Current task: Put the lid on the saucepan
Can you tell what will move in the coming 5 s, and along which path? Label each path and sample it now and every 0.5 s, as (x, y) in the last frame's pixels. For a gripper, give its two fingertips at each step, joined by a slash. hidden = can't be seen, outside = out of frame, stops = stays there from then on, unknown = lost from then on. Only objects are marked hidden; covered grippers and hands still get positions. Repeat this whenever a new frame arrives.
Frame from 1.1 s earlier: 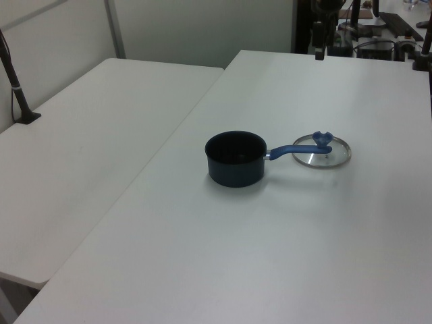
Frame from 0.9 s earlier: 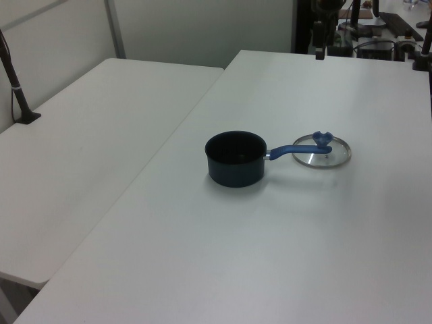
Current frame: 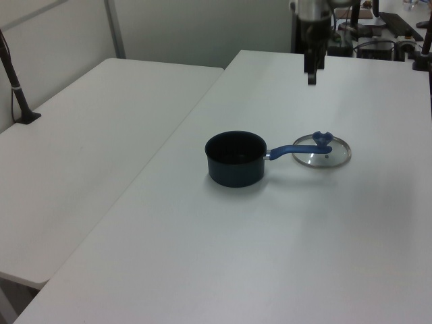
glass lid with blue knob: (322, 150) (322, 150) (322, 150) (322, 150) (315, 133) (293, 109) (267, 123) (246, 134) (238, 141) (236, 144) (237, 148)
gripper: (320, 71)/(312, 85) (325, 116)/(320, 132) (324, 129)/(320, 144) (323, 135)/(320, 149) (319, 130)/(317, 140) (300, 89)/(292, 98) (275, 112)/(262, 121) (254, 125)/(239, 131) (246, 131)/(230, 136) (241, 135)/(225, 140) (245, 137)/(229, 144)

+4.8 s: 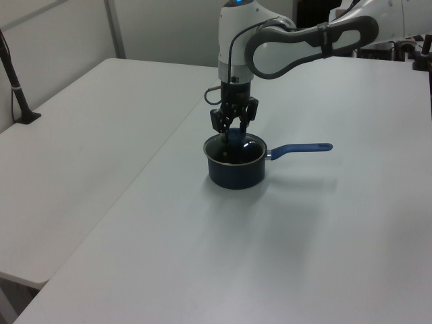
glass lid with blue knob: (236, 148) (241, 148) (244, 145) (260, 140) (261, 139) (261, 139) (258, 136) (257, 135) (259, 137) stops
dark saucepan with blue handle: (245, 159) (250, 159) (252, 155) (265, 151) stops
gripper: (241, 137)/(225, 143) (247, 136)/(232, 144) (249, 133)/(234, 141) (263, 128)/(250, 137) (269, 130)/(252, 140) (265, 128)/(248, 138) (261, 129)/(249, 135) (261, 125)/(248, 131) (263, 127)/(250, 135) (267, 123)/(246, 137) (279, 90)/(262, 104)

